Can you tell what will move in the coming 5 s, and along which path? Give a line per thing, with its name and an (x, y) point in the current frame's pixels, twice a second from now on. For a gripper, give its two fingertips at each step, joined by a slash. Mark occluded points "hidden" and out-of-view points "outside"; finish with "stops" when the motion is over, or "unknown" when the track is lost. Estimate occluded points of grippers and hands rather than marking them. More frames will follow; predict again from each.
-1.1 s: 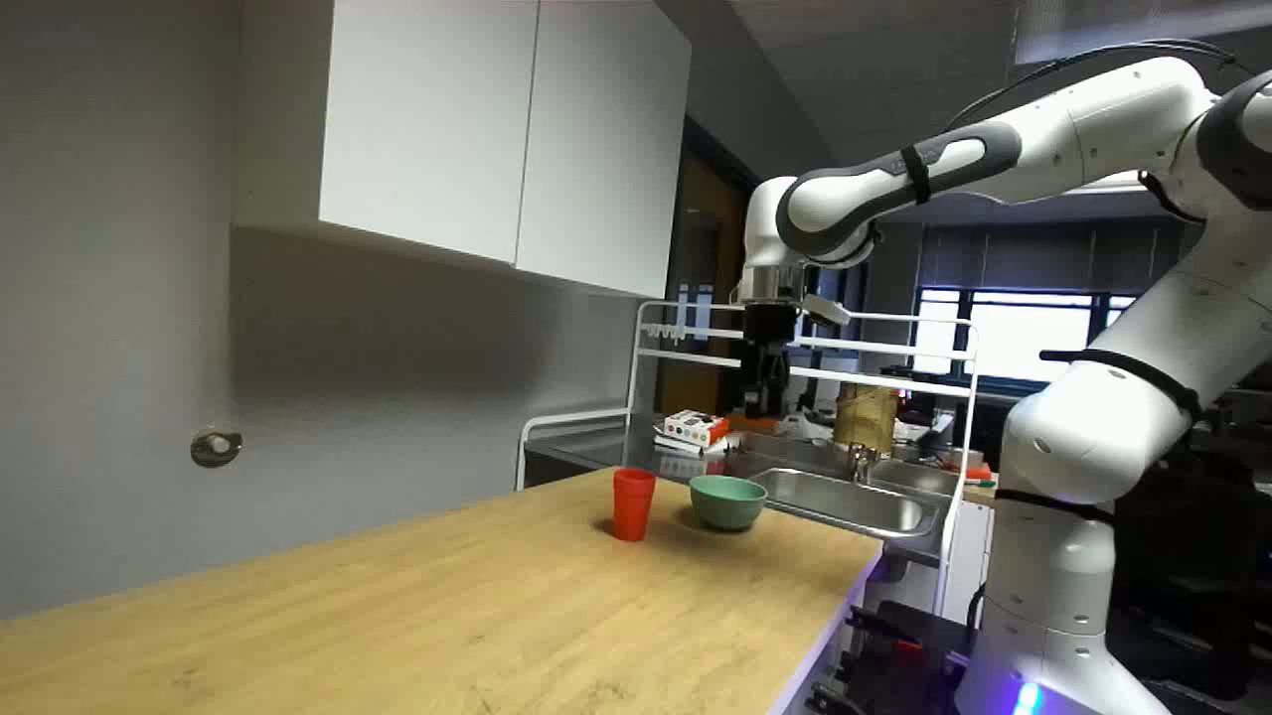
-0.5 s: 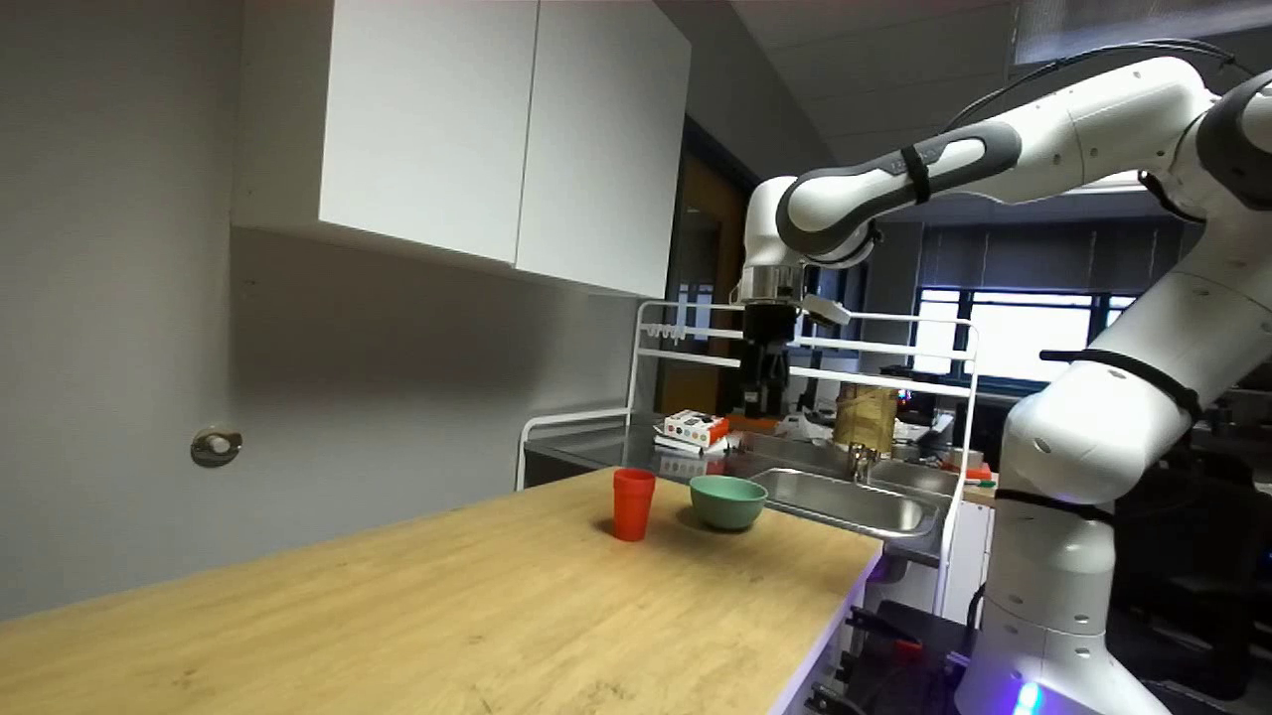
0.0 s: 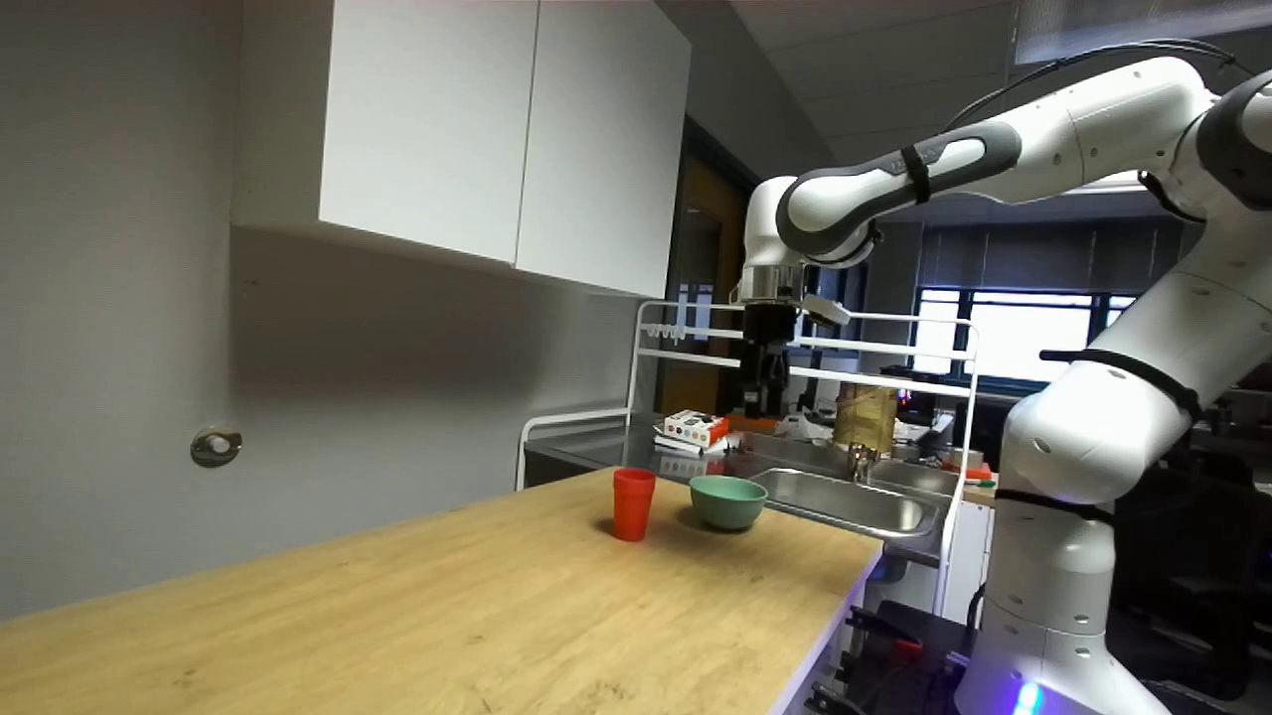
red plastic cup: (632, 505) (632, 505) (632, 505) (632, 505) (632, 505) (632, 505) (632, 505) (630, 503) (629, 495) (648, 473) (667, 452)
gripper: (772, 414)/(753, 416) (770, 416)/(750, 419) (747, 419)/(722, 422) (703, 424)/(673, 425) (659, 433)/(624, 433) (632, 452)/(596, 452) (630, 479)/(592, 479) (620, 490)/(603, 490) (615, 481)/(613, 481) (638, 449)/(636, 449) (665, 431)/(662, 430)

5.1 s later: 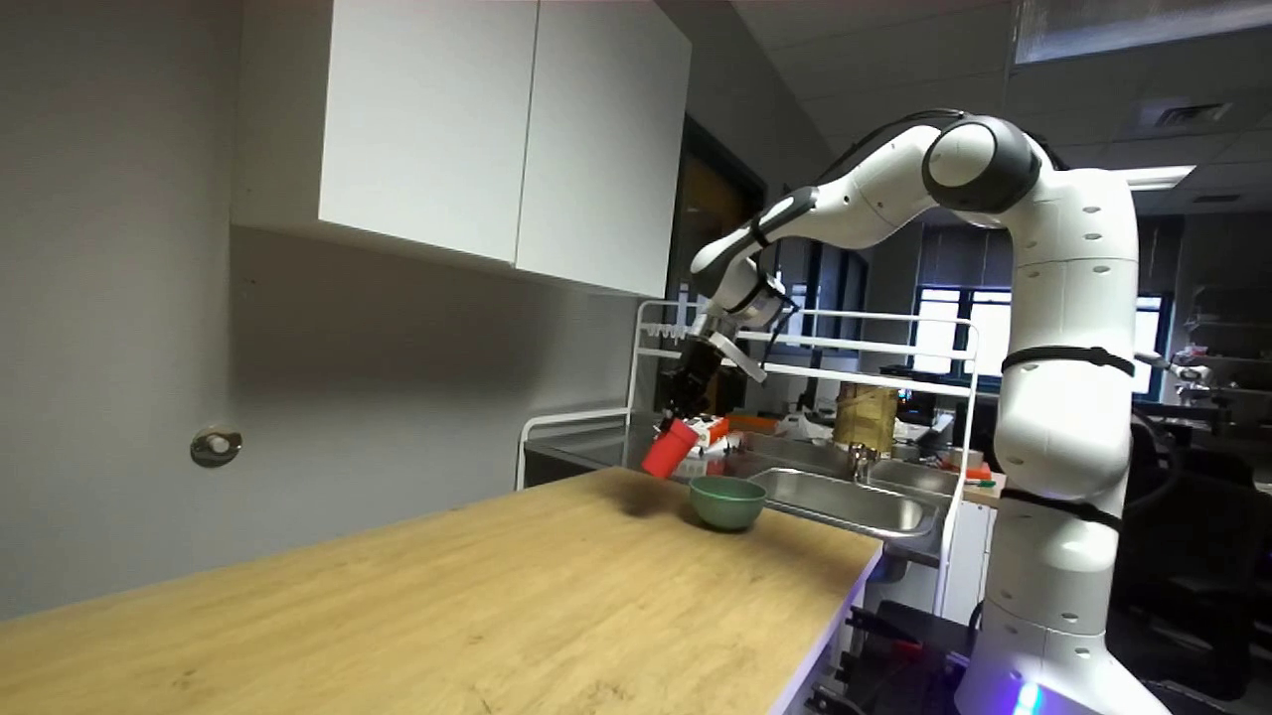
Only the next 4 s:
red plastic cup: (670, 449) (685, 452) (699, 445) (704, 431) (705, 423) (703, 418) stops
gripper: (668, 432)/(665, 431) (687, 438)/(685, 436) (706, 429)/(705, 426) (714, 415)/(714, 412) (719, 409)/(720, 405) (717, 406)/(718, 403) stops

